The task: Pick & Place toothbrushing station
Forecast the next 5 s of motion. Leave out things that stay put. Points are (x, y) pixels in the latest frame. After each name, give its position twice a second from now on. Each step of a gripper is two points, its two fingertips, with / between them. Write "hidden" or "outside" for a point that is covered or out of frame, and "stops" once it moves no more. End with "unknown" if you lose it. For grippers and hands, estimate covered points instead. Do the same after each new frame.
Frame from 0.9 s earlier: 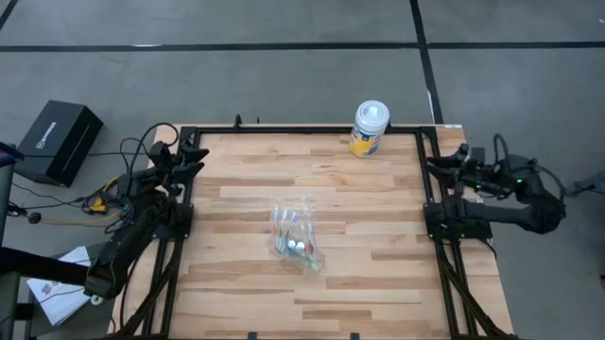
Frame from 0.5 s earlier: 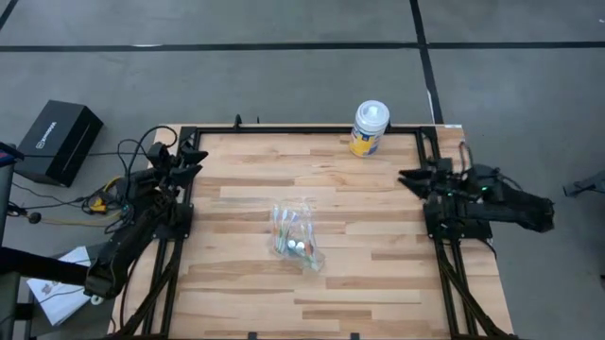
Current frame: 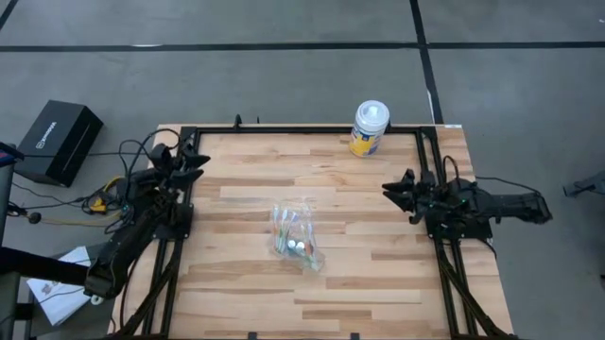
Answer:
robot's left gripper: (210, 156)/(204, 168) (213, 161)/(205, 171) (213, 173)/(203, 183) (199, 203)/(182, 215) (191, 217)/(172, 227) (203, 233)/(184, 237) (212, 231)/(195, 237) (218, 202)/(210, 219) (234, 215)/(226, 231) (237, 210)/(232, 226) (236, 209)/(231, 224)
robot's right gripper: (383, 192)/(382, 186) (383, 194)/(382, 187) (380, 202)/(379, 196) (382, 220)/(379, 213) stops

